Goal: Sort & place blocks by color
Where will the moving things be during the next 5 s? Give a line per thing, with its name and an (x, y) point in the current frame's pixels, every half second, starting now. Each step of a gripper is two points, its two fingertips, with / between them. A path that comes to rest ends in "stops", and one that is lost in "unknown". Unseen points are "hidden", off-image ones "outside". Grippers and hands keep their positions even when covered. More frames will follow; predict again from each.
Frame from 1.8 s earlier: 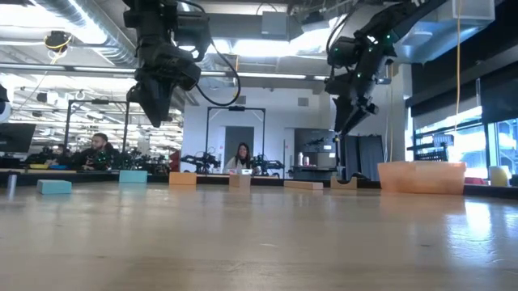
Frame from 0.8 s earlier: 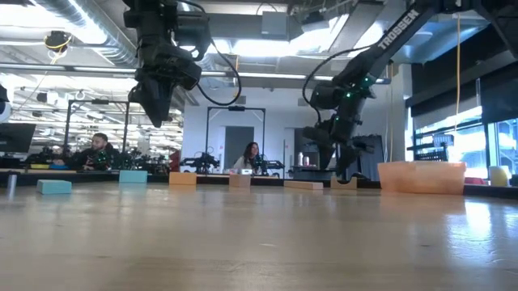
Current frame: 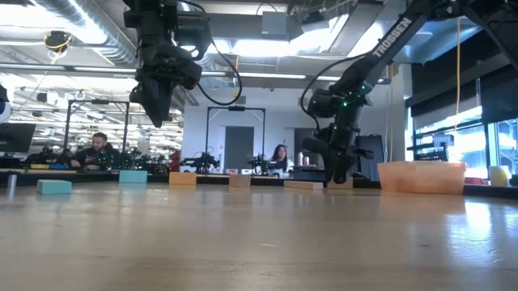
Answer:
wooden arch block: (340, 183) (337, 183) (326, 182) (321, 182) (321, 182) (321, 182) (321, 182) (320, 182) (319, 182) (318, 181) (315, 174)
robot's right gripper: (329, 184)/(335, 185) (332, 186)/(333, 186) (324, 173)/(328, 174) (320, 165)/(321, 165) (324, 173)/(318, 171) (323, 174)/(316, 171) (322, 175)/(315, 172) (319, 180)/(311, 177) (313, 166)/(306, 164) (317, 177)/(310, 174) (317, 190)/(311, 187)

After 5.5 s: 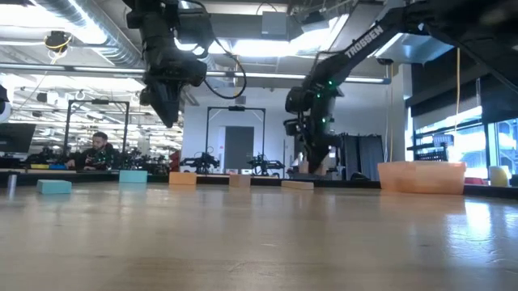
wooden arch block: (312, 167) (304, 128) (302, 97) (303, 94) (303, 78) (306, 56) (309, 34) (310, 30) (311, 33) stops
robot's left gripper: (172, 126)/(176, 121) (197, 120)/(195, 117) (196, 107)/(191, 101) (166, 71)/(160, 65) (160, 71)/(154, 64) (161, 68)/(155, 62) (165, 67)/(159, 61) (164, 68)/(161, 61) (166, 69)/(163, 62) stops
robot's right gripper: (311, 173)/(310, 172) (300, 133)/(299, 134) (302, 102)/(300, 105) (305, 102)/(303, 105) (301, 93)/(299, 96) (308, 41)/(305, 44) (310, 37)/(308, 40) (310, 37)/(308, 41) (312, 40)/(310, 44) (312, 45)/(310, 48) (312, 46)/(310, 49)

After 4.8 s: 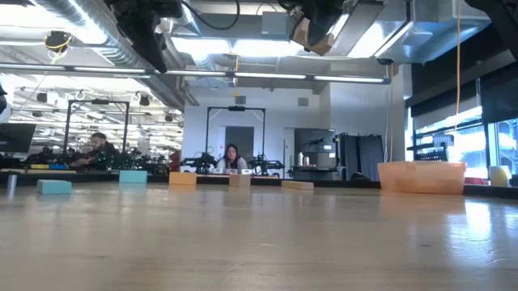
wooden arch block: (312, 36) (312, 36) (312, 36) (312, 34) (307, 29) (296, 26) (288, 23) (283, 21) stops
robot's left gripper: (165, 71)/(162, 65) (167, 69)/(157, 64) (170, 70)/(154, 64) (171, 72)/(157, 68) (180, 69)/(167, 65) (219, 32)/(209, 32) outside outside/(241, 4) outside/(262, 18) (281, 5)/(272, 29) (279, 12)/(272, 31)
robot's right gripper: (312, 46)/(310, 49) (312, 46)/(310, 49) (312, 46)/(310, 49) (312, 46)/(310, 49) (309, 38)/(307, 42) (293, 33)/(291, 37) (284, 31)/(282, 34) (277, 29)/(275, 32) stops

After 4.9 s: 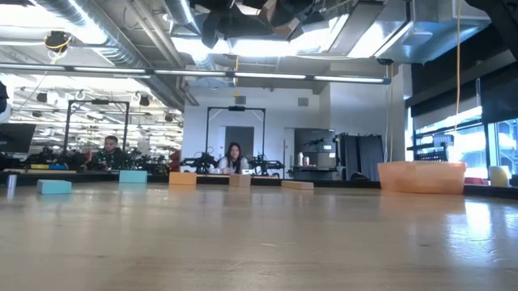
wooden arch block: (281, 20) (281, 21) (277, 27) (253, 46) (198, 48) (124, 34) hidden hidden hidden hidden hidden
robot's left gripper: (280, 10)/(272, 31) (277, 16)/(272, 28) (273, 23)/(269, 33) (254, 45)/(250, 53) (198, 51)/(196, 48) (72, 32)/(70, 14) outside outside outside outside outside
robot's right gripper: (275, 26)/(273, 29) (275, 28)/(273, 31) (277, 28)/(273, 35) (310, 18)/(307, 26) (338, 16)/(336, 21) outside outside/(350, 1) (349, 4)/(341, 14) stops

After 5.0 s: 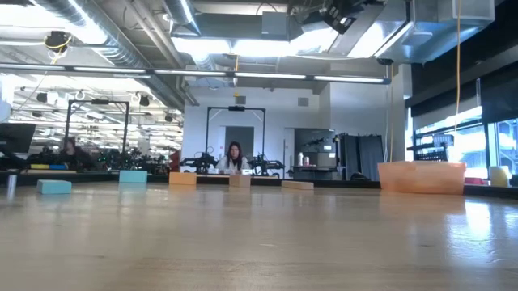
robot's left gripper: outside (75, 73)/(97, 69) (70, 84)/(98, 84) (60, 92)/(89, 94) (45, 89)/(77, 92) (36, 107)/(70, 111) (51, 120)/(84, 124) (41, 116)/(88, 122) (68, 128)/(117, 130) (50, 127)/(97, 134) (16, 187)/(67, 190)
robot's right gripper: (350, 5)/(342, 16) (343, 50)/(345, 56) (330, 44)/(333, 50) (320, 60)/(319, 65) (316, 69)/(314, 78) (313, 68)/(313, 78) (302, 66)/(303, 75) (294, 63)/(296, 72) (294, 63)/(295, 72) (285, 60)/(286, 68) (284, 56)/(284, 66)

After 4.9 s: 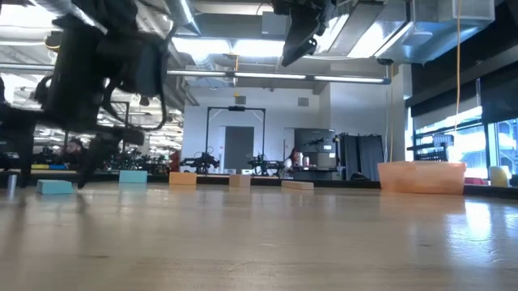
teal block: (54, 187) (54, 187) (55, 187) (57, 187) (61, 186) (60, 179) (94, 131) (134, 52) (158, 2) hidden hidden
robot's left gripper: (16, 180)/(67, 184) (20, 186)/(69, 191) (29, 184)/(75, 188) (25, 187)/(71, 192) (44, 191)/(64, 194) (61, 184)/(76, 189) (115, 144)/(121, 145) (153, 51)/(157, 39) outside outside outside
robot's right gripper: (284, 56)/(284, 66) (280, 54)/(281, 64) (277, 53)/(278, 62) (277, 53)/(278, 63) (278, 53)/(278, 63) (273, 50)/(274, 60) (282, 45)/(277, 56) (274, 11)/(259, 16) outside outside outside

